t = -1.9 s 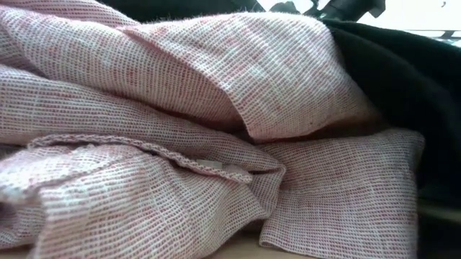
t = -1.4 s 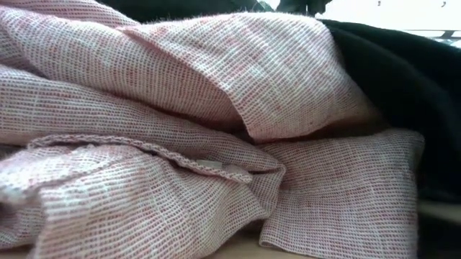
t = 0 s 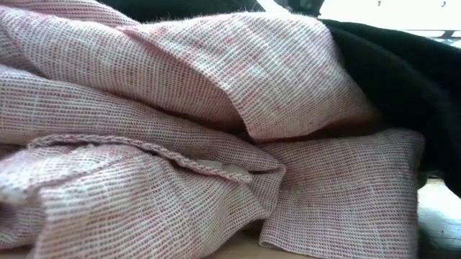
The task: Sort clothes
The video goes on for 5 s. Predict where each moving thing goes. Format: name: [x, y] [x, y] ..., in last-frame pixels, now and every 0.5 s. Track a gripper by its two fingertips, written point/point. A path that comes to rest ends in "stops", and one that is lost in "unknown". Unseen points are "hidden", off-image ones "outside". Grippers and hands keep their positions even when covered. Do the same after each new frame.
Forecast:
grey-green garment: hidden hidden hidden hidden hidden hidden hidden hidden [323, 43] [304, 39] [313, 37]
black gripper: [263, 72]/[281, 76] [270, 61]/[292, 65] [298, 20]/[314, 25] [339, 0]/[352, 7] [326, 47]/[347, 52] [313, 94]/[342, 97] [310, 108]/[328, 108] [310, 94]/[316, 94] [316, 4]/[321, 5] [278, 13]/[283, 14] [283, 6]/[288, 8]

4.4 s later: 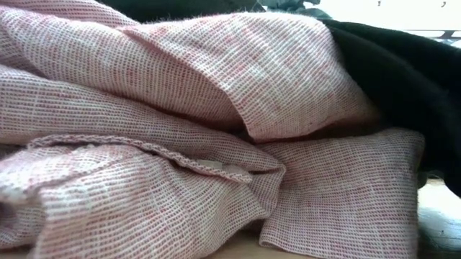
grey-green garment: [303, 40] [312, 37] [311, 36] [303, 36] hidden hidden hidden hidden hidden hidden hidden
black gripper: [277, 14]/[282, 16] [282, 8]/[287, 9] [287, 9]/[295, 11] [297, 27]/[311, 29] [309, 52]/[327, 55] [317, 81]/[337, 84] [318, 83]/[332, 85] [311, 38]/[324, 45] [346, 5]/[355, 19] [384, 38]/[399, 47] [388, 100]/[411, 103]

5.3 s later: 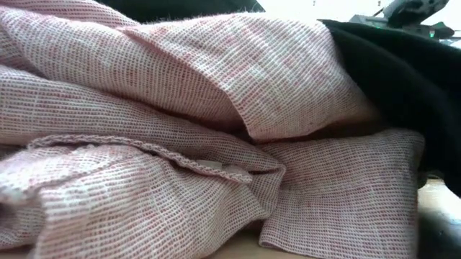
black garment: [367, 90] [367, 90] [367, 90] [367, 90] [367, 90] [367, 90] [367, 90] [367, 90] [370, 89] [377, 89] [374, 94]
black gripper: [382, 126]/[400, 128] [382, 112]/[388, 113] [337, 45]/[343, 46] [297, 13]/[305, 14] [292, 26]/[305, 30] [298, 17]/[312, 22] outside outside [398, 22]/[411, 38] [429, 107]/[451, 111] [417, 135]/[431, 139]

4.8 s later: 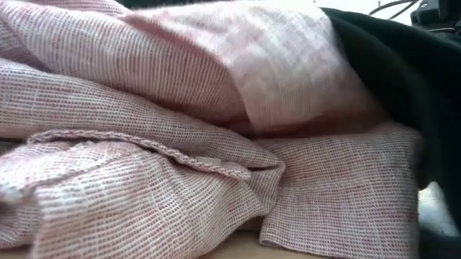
black garment: [378, 94] [367, 94] hidden hidden hidden hidden hidden hidden hidden hidden hidden
black gripper: [429, 144]/[447, 147] [400, 122]/[407, 126] [385, 126]/[392, 129] [370, 129]/[378, 132] [357, 120]/[370, 132] [347, 111]/[365, 130] [343, 107]/[361, 128] [342, 106]/[358, 125] [340, 105]/[354, 123] [336, 103]/[349, 119] [335, 102]/[348, 119]

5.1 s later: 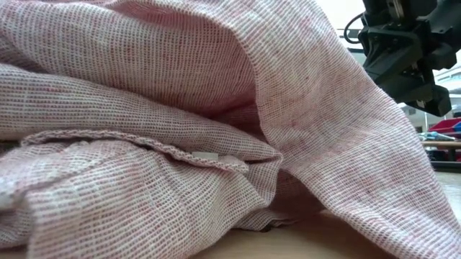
black gripper: [335, 102]/[348, 119] [333, 101]/[346, 117] [331, 98]/[344, 114] [328, 96]/[341, 113] [327, 96]/[341, 113] [326, 95]/[340, 113] [327, 97]/[341, 114] [329, 99]/[341, 115] [322, 92]/[333, 107] [311, 79]/[322, 96] [310, 79]/[322, 97]

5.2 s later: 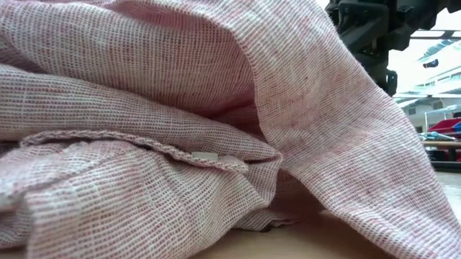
black gripper: [310, 79]/[322, 97] [303, 78]/[321, 101] [300, 76]/[318, 101] [300, 76]/[318, 101] [305, 78]/[320, 99] [310, 80]/[322, 97] [312, 82]/[323, 98] [314, 84]/[325, 100] [315, 85]/[326, 101] stops

